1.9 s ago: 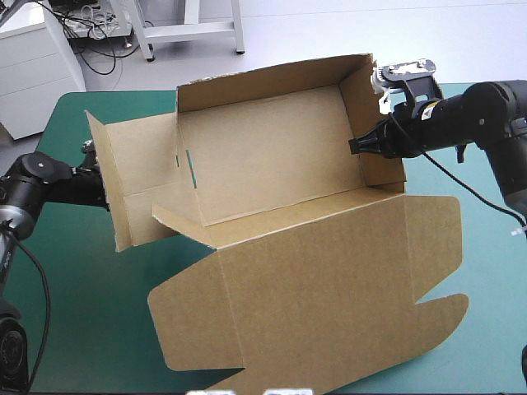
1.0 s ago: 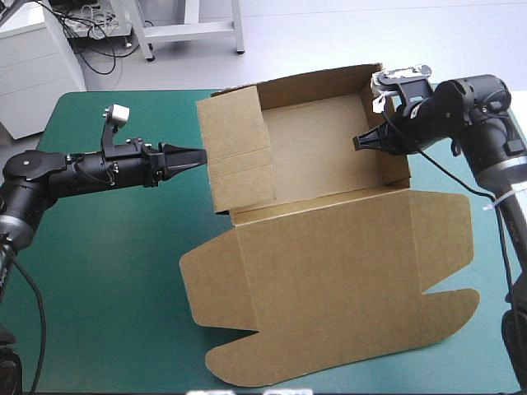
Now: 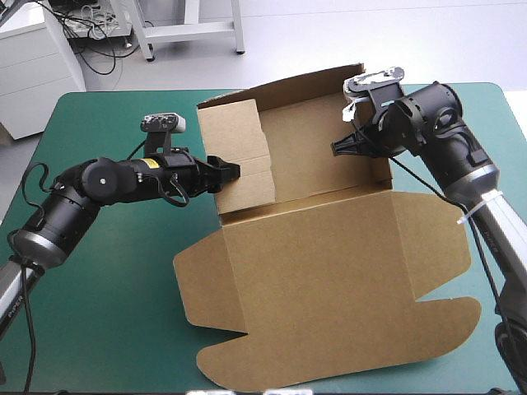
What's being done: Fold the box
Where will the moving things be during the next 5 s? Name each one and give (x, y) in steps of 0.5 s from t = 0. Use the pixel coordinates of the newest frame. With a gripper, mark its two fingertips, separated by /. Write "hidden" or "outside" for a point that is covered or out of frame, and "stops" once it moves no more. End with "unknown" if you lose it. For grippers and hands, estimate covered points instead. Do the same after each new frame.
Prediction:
brown cardboard box: (319, 232) (305, 230) (306, 229) (309, 227) (290, 230) (288, 260) (289, 266) (290, 270) stops
left gripper: (239, 170)/(236, 174) (232, 164)/(228, 167) (226, 164)/(221, 167) (215, 165)/(209, 166) (201, 164)/(196, 165) (206, 188)/(200, 188) (210, 195)/(204, 195) (214, 201)/(208, 201) (216, 196)/(191, 195) (182, 181)/(148, 178) (142, 214)/(105, 208)
right gripper: (367, 148)/(374, 147) (356, 151)/(363, 150) (358, 150)/(365, 149) (363, 149)/(369, 148) (358, 156)/(365, 155) (349, 186)/(355, 185) (345, 193)/(353, 192) (342, 199)/(351, 198) (330, 197)/(369, 195) (345, 184)/(386, 181) (346, 182)/(387, 179)

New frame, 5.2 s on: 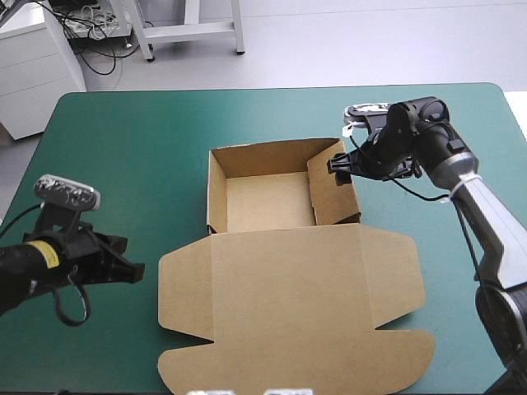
brown cardboard box: (291, 271) (291, 271) (291, 271) (302, 265) (361, 241) (434, 213) (457, 225) (450, 227) stops
left gripper: (126, 242)/(89, 234) (116, 293)/(79, 291) (120, 293)/(84, 291) (121, 292)/(85, 290) (121, 291)/(85, 290) (122, 289)/(85, 288) (122, 289)/(85, 288) (122, 289)/(85, 288) (121, 287)/(83, 286) (108, 302)/(60, 305) (106, 315)/(50, 326)
right gripper: (341, 184)/(382, 181) (330, 196)/(371, 194) (336, 201)/(362, 198) (348, 187)/(358, 185) (421, 173)/(425, 173) (510, 160)/(510, 162) (525, 168)/(525, 170) outside (496, 166)/(525, 172) (447, 231)/(495, 224) (441, 275)/(492, 272)

